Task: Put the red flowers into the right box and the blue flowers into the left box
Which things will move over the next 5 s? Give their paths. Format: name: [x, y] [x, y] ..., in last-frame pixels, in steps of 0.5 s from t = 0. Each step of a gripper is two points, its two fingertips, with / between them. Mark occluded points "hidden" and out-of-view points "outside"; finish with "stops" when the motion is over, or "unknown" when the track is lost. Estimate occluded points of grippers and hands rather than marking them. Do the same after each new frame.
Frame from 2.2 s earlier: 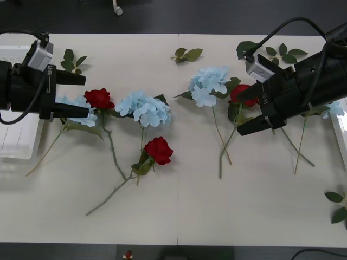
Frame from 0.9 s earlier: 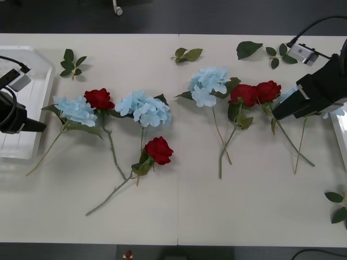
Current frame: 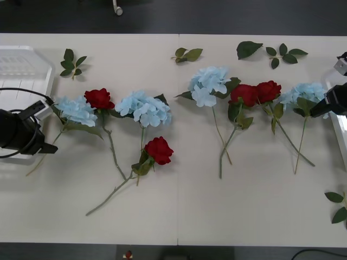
blue hydrangea: [67, 126] [67, 126] [69, 127] [72, 128] [46, 108] [17, 83] [5, 69] [4, 71] [5, 81] [8, 89] [8, 89]
blue hydrangea: [306, 115] [306, 115] [305, 115] [305, 115] [305, 115] [306, 114] [309, 99] [300, 70] [279, 42] [231, 34] [176, 26]
robot's left gripper: [55, 148]/[40, 129] [61, 156]/[47, 135] [59, 152]/[52, 141] [64, 146]/[63, 146] [43, 131]/[43, 131] [5, 104]/[4, 104] outside outside outside [1, 87]/outside outside
robot's right gripper: [314, 114]/[346, 116] [305, 121]/[334, 124] [298, 126]/[326, 127] [295, 128]/[322, 128] [297, 133]/[317, 134] [305, 133]/[307, 133] [299, 123]/[299, 123] [301, 92]/[301, 92] [267, 73]/[267, 73] [213, 64]/[214, 64] [161, 49]/[161, 49]

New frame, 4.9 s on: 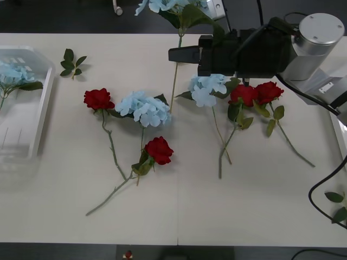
blue hydrangea: [181, 27] [158, 23] [156, 25] [156, 24] [156, 23] [156, 23] [155, 23] [137, 24] [56, 23] [10, 35] [8, 58]
robot's left gripper: outside [18, 66]/[8, 55] [78, 91]/[84, 83] [121, 82]/[126, 75] [149, 89]/[149, 82] [152, 85]/[152, 85] [152, 85]/[152, 85] [144, 83]/[144, 83] [54, 62]/[54, 62] outside outside
robot's right gripper: [169, 53]/[169, 53] [144, 36]/[144, 36] [143, 41]/[143, 41] [142, 40]/[143, 40] [142, 39]/[142, 39] [142, 39]/[142, 39] [142, 41]/[144, 40] [145, 44]/[151, 39] [174, 63]/[176, 50] [233, 116]/[241, 100] [282, 116]/[299, 101]

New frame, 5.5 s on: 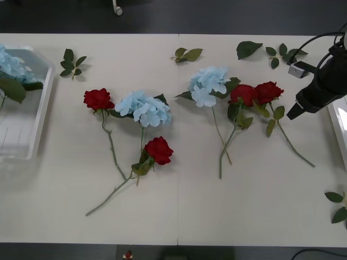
blue hydrangea: [6, 81] [9, 89] [17, 95] [26, 99] stops
red rose with leaves: [277, 115] [277, 115] [277, 115] [277, 115] [277, 115] [277, 114] [278, 112] [279, 110] [273, 105] [291, 93] [344, 70]
robot's left gripper: outside outside outside outside outside [64, 108]/[36, 107] [98, 128]/[69, 125] [120, 124]/[92, 127] [117, 126]/[90, 131] [116, 131]/[88, 134] [122, 135]/[96, 138]
robot's right gripper: [291, 116]/[311, 104] [284, 124]/[305, 114] [278, 131]/[297, 119] [275, 130]/[293, 117] [276, 127]/[289, 116] [279, 126]/[286, 120] [281, 123]/[284, 120] [282, 122]/[282, 122] [271, 114]/[271, 114] [294, 108]/[294, 108] outside

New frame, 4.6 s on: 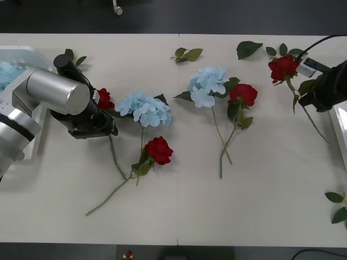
red rose with leaves: [296, 90] [344, 70] hidden hidden [346, 111] [346, 111] [346, 111] [346, 111] hidden [346, 111] [346, 111]
red rose with bare stem: [104, 123] [104, 123] [104, 123] [104, 123] [105, 123] [110, 123] [98, 108] [96, 90] [110, 66] [139, 55] [164, 56]
robot's left gripper: [116, 133]/[89, 136] [125, 135]/[99, 139] [126, 133]/[101, 137] [126, 132]/[104, 134] [124, 132]/[104, 134] [114, 130]/[111, 131] [110, 126]/[110, 126] [85, 100]/[85, 100] [112, 85]/[112, 85] [139, 75]/[139, 75] [172, 80]/[172, 80]
robot's right gripper: [302, 102]/[302, 102] outside outside outside outside [304, 102]/[324, 100] [270, 99]/[294, 109] [243, 105]/[268, 116] [226, 122]/[250, 132] [223, 124]/[245, 134] [233, 130]/[240, 132]

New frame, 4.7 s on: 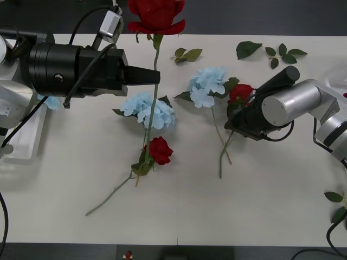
blue hydrangea: [209, 102] [210, 102] [217, 94] [218, 97] stops
red rose with leaves: [237, 121] [239, 121] [265, 109] [321, 87] hidden hidden hidden hidden hidden hidden hidden
red rose with bare stem: [156, 55] [170, 56] [171, 56] [173, 56] [174, 56] stops
robot's left gripper: [158, 77]/[158, 77] [172, 78]/[172, 78] stops
robot's right gripper: [226, 127]/[243, 134] [234, 130]/[237, 131] [264, 117]/[266, 118] [331, 99]/[333, 98] outside outside outside outside [298, 91]/[311, 80] [288, 101]/[289, 91] [253, 121]/[249, 123]

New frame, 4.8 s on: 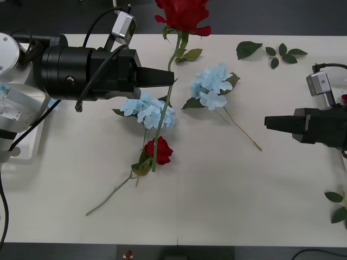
red rose with bare stem: [176, 57] [176, 57] [177, 57] [177, 57] [177, 57] [177, 57] [177, 59] [196, 52] [253, 43] [314, 39] [346, 38]
robot's left gripper: [173, 78]/[173, 78] [173, 78]/[173, 78] [173, 78]/[173, 78] [173, 78]/[173, 78] [173, 78]/[173, 78] [173, 78]/[173, 78] [173, 75]/[172, 81] [173, 72]/[172, 83] [145, 75]/[140, 82] [109, 127]/[93, 118] [110, 167]/[92, 146]
robot's right gripper: [267, 122]/[265, 120] [230, 116]/[226, 123] [195, 136]/[194, 135] [157, 142]/[164, 137] [136, 130]/[145, 127] [140, 123]/[140, 123] [140, 123]/[140, 123] [154, 122]/[154, 122] [236, 102]/[236, 102] [324, 101]/[324, 101] outside

